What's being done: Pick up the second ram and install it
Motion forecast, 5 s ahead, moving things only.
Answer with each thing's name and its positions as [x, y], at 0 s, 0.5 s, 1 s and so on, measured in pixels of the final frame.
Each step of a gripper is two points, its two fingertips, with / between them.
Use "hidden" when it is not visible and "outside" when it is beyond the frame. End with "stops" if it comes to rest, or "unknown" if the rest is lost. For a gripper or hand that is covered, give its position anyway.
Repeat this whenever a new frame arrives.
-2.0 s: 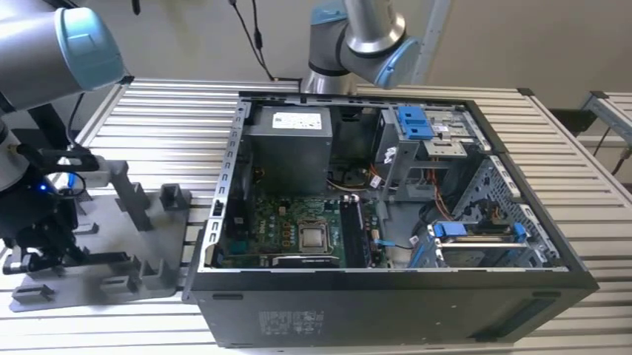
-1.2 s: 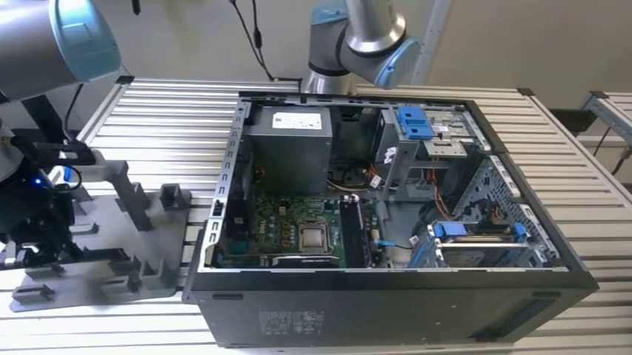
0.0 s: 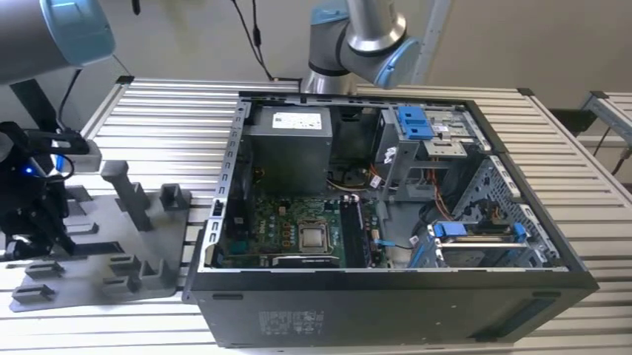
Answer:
black RAM stick: [70, 250] [69, 248] [67, 246] [66, 244] [64, 242] [63, 240] [61, 238] [60, 236] [57, 233] [55, 230] [51, 226]
gripper: [69, 253]/[67, 256] [67, 251]/[66, 254] [65, 249]/[64, 252] [62, 247]/[61, 249] [61, 245]/[59, 248] [60, 243]/[59, 246] [58, 241]/[57, 243] [57, 239]/[56, 242] [55, 237]/[54, 239] [52, 233]/[50, 236] [48, 230]/[47, 232]

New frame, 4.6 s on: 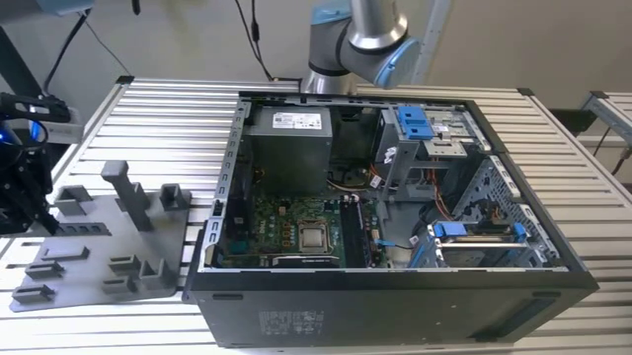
black RAM stick: [54, 230] [50, 225] [46, 220] [42, 216] [37, 211] [32, 205] [25, 199] [19, 193] [13, 187] [7, 181] [3, 177]
gripper: [51, 233]/[50, 235] [47, 229]/[46, 232] [43, 225]/[42, 228] [39, 221]/[37, 224] [33, 215]/[31, 218] [27, 209]/[25, 212] [20, 202]/[18, 205] [14, 196]/[12, 199] [8, 190]/[5, 193] [1, 184]/outside outside

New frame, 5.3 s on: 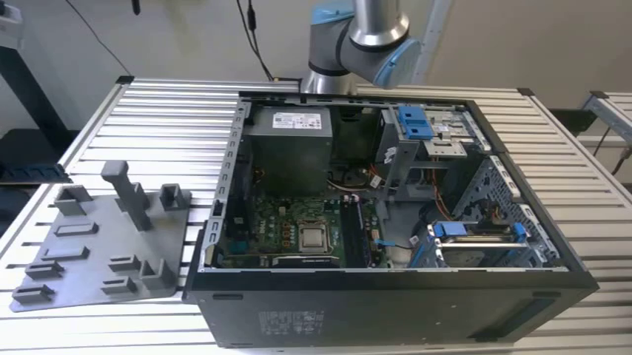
black RAM stick: [1, 174] [11, 174] [21, 174] [31, 174] [48, 174] [66, 174] [85, 174] [103, 174] [121, 174] [140, 174] [158, 174]
gripper: outside outside [11, 177]/[9, 180] [28, 177]/[26, 180] [46, 177]/[44, 179] [65, 176]/[63, 179] [84, 176]/[82, 179] [103, 176]/[101, 179] [121, 176]/[120, 178] [138, 175]/[137, 178] [156, 175]/[155, 178]

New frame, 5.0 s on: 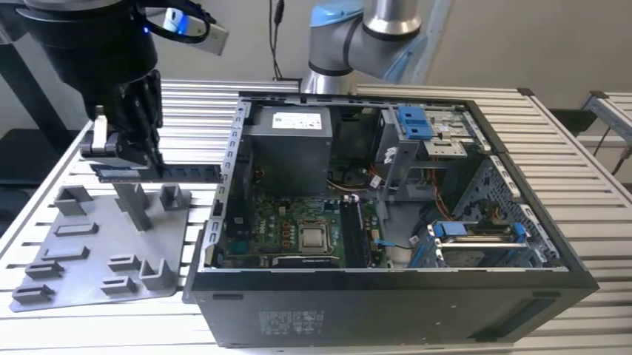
black RAM stick: [158, 174] [174, 174] [190, 174] [206, 174] [225, 174] [243, 174] [260, 174] [279, 174] [299, 174] [320, 174] [339, 174]
gripper: [156, 175]/[155, 178] [173, 175]/[172, 178] [189, 175]/[188, 177] [206, 174]/[205, 177] [224, 174]/[223, 177] [241, 174]/[241, 177] [259, 174]/[259, 176] [277, 173]/[277, 176] [296, 173]/[296, 176] [315, 173]/[316, 176] [334, 172]/[335, 175]

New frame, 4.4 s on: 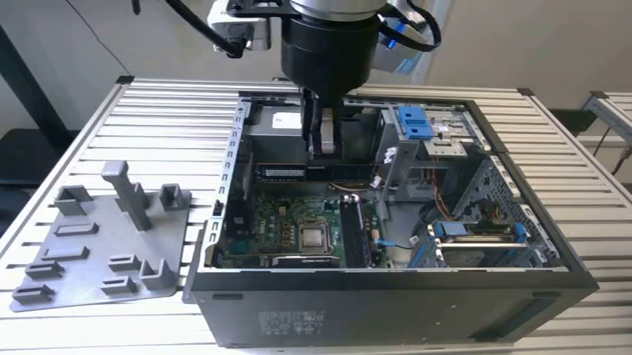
black RAM stick: [316, 174] [335, 174] [354, 174] [372, 174] [382, 174] [387, 173] [386, 171] [384, 164] [381, 157] [378, 149] [376, 142]
gripper: [312, 173]/[312, 176] [331, 173]/[331, 175] [349, 172]/[350, 175] [366, 172]/[367, 175] [380, 172]/[381, 174] [383, 172]/[384, 174] [383, 171]/[384, 174] [381, 165]/[382, 167] [378, 157]/[378, 160] [374, 149]/[375, 151] [372, 141]/[372, 143]

